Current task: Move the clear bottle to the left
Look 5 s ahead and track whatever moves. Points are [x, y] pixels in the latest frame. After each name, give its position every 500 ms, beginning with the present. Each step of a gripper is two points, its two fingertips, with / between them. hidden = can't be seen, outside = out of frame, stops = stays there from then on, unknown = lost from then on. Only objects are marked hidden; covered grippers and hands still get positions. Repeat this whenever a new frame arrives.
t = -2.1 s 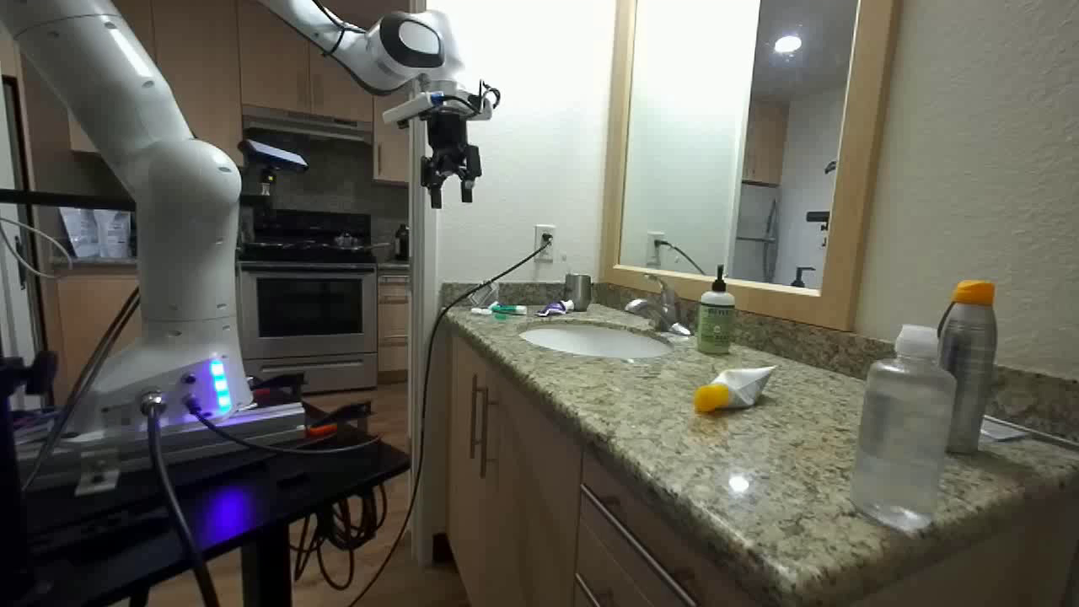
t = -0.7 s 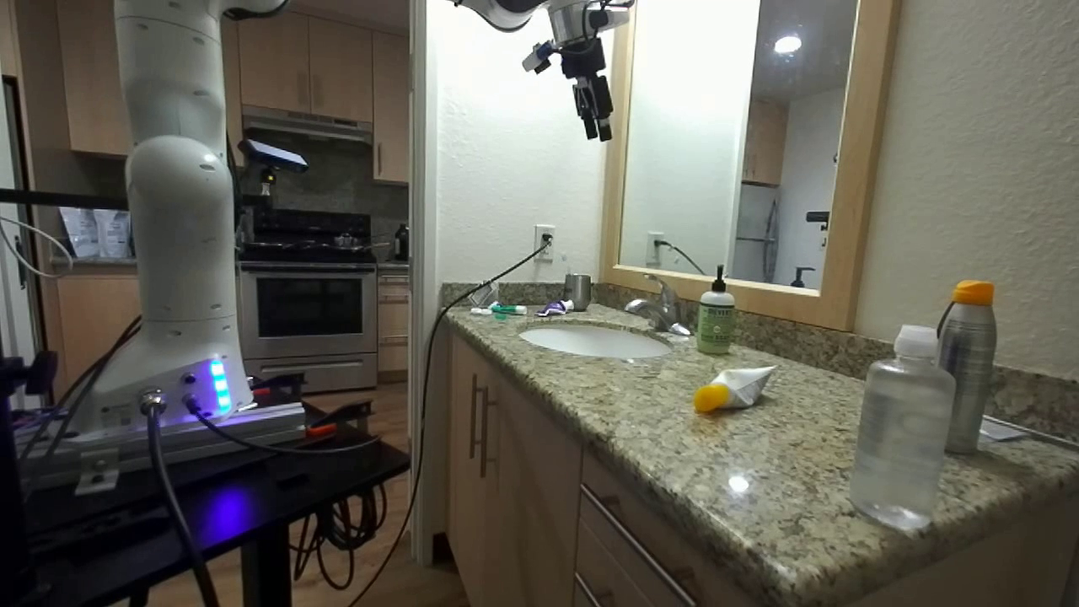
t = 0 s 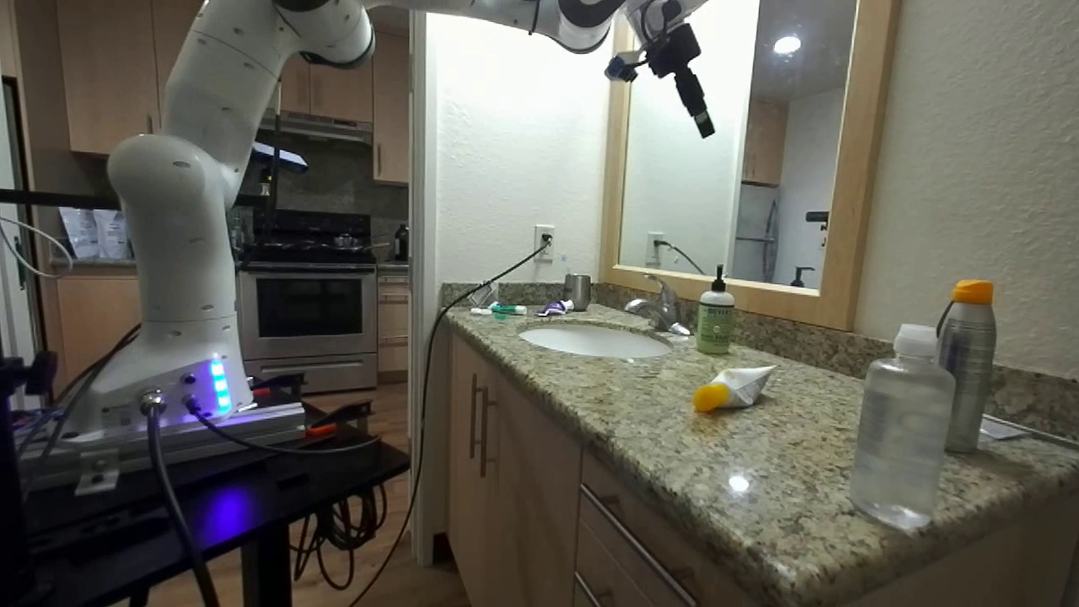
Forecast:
gripper: [712, 134]/[709, 130] [788, 104]/[802, 109] [782, 127]/[817, 135] [797, 133]/[848, 133] [801, 173]/[896, 172] [764, 230]/[858, 239] [804, 235]/[884, 243] [838, 294]/[944, 296] [848, 323]/[962, 317] [882, 297]/[974, 287] [863, 324]/[954, 320]

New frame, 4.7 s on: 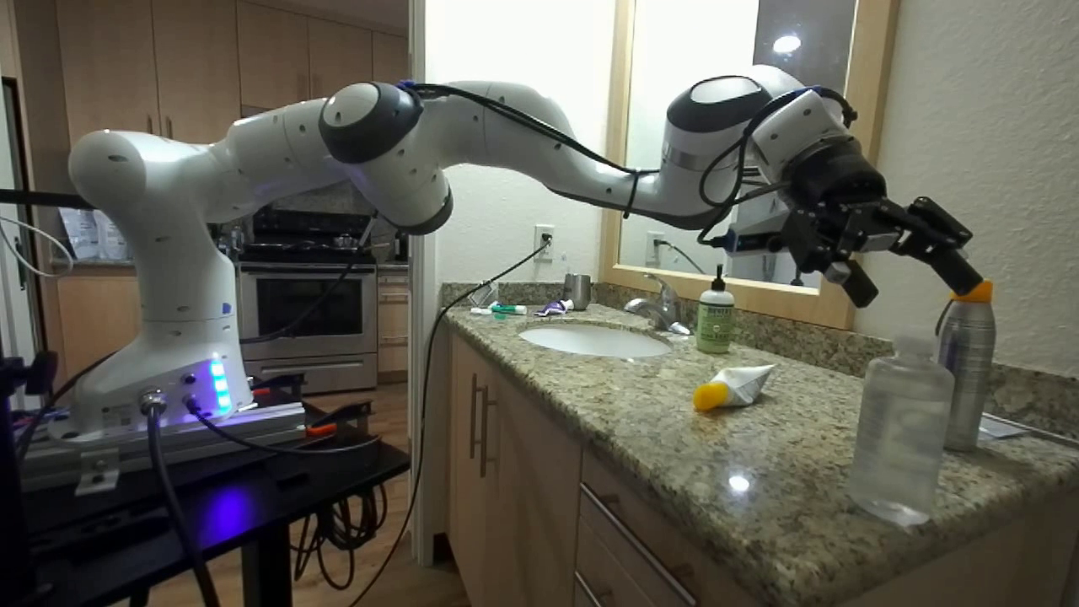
clear plastic bottle: [900, 430] [898, 429] [895, 429] [890, 426] [880, 418] [869, 410] [874, 273] [885, 205] [897, 151] [868, 152] [841, 168]
gripper: [878, 299]/[970, 290] [860, 340]/[951, 337] [856, 353]/[949, 351] [850, 389]/[953, 389] [873, 396]/[943, 395] [866, 385]/[927, 384] [882, 252]/[918, 246] [919, 157]/[929, 154] [936, 114]/[930, 112] [904, 124]/[890, 128] [872, 142]/[846, 153]

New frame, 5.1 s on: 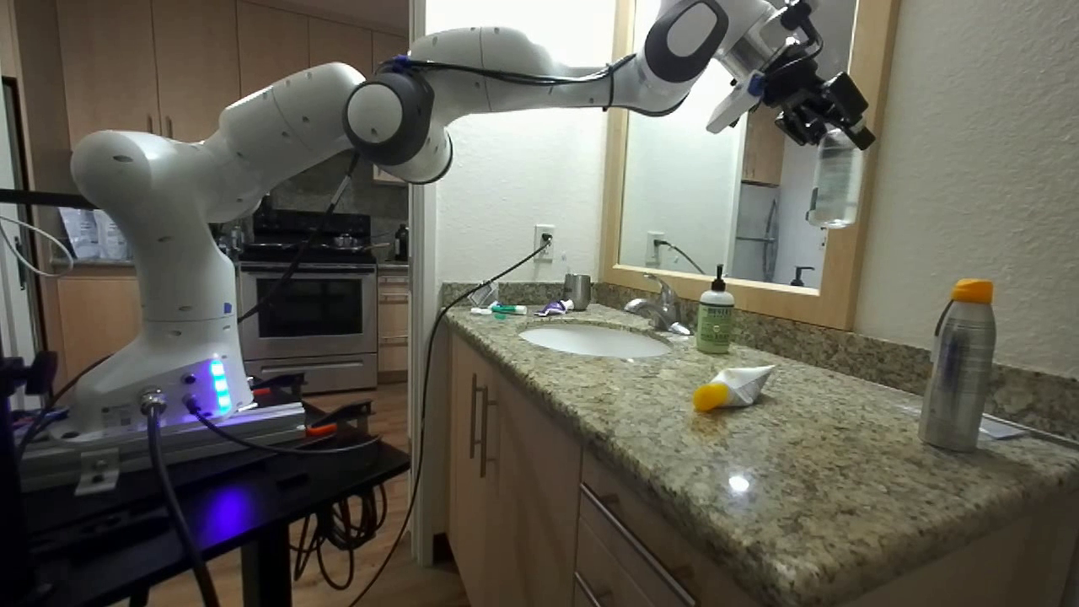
clear plastic bottle: [838, 170] [841, 170] [809, 196] [789, 208] [765, 235] [740, 263] [719, 280] [701, 284] [644, 284] [586, 263] [575, 272]
gripper: [870, 144]/[842, 156] [872, 143]/[839, 156] [833, 175]/[799, 188] [805, 190]/[770, 203] [806, 181]/[770, 195] [744, 252]/[713, 258] [717, 263]/[690, 268] [712, 268]/[686, 273] [641, 269]/[620, 267] [577, 245]/[565, 238] [575, 252]/[563, 244]

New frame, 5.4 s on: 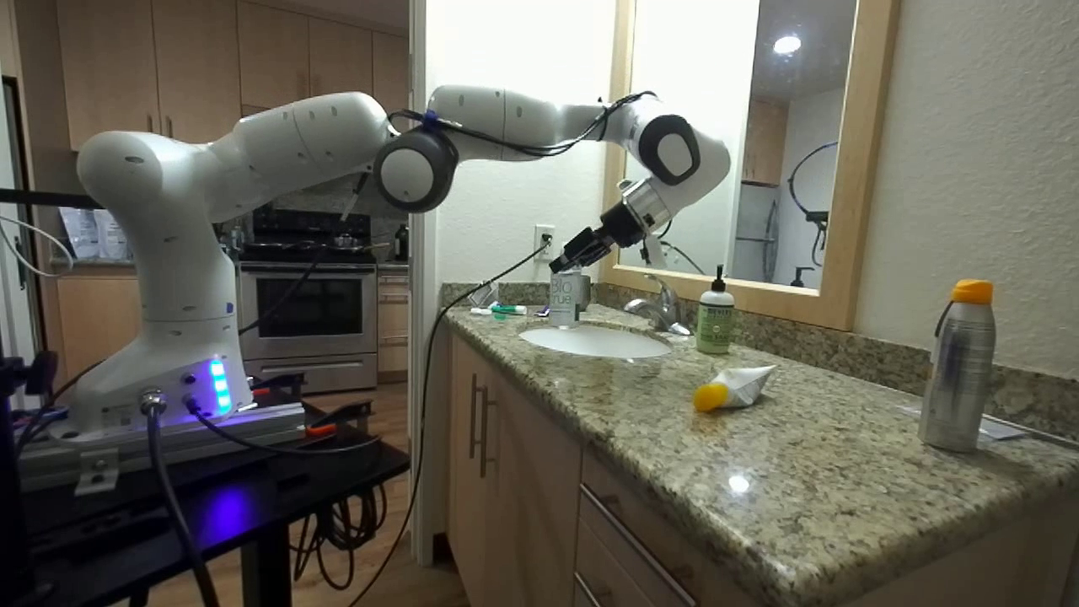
clear plastic bottle: [565, 293] [538, 281] [523, 256] [495, 255] [481, 249] [483, 246] [486, 248] [495, 256] [506, 265] [508, 272] [510, 279]
gripper: [561, 276]/[553, 273] [531, 266]/[530, 268] [511, 233]/[515, 235] [496, 241]/[496, 246] [480, 229]/[477, 240] [483, 225]/[484, 236] [475, 233]/[480, 242] [488, 243]/[489, 250] [500, 248]/[497, 252] [505, 259]/[501, 262] [505, 265]/[500, 266]

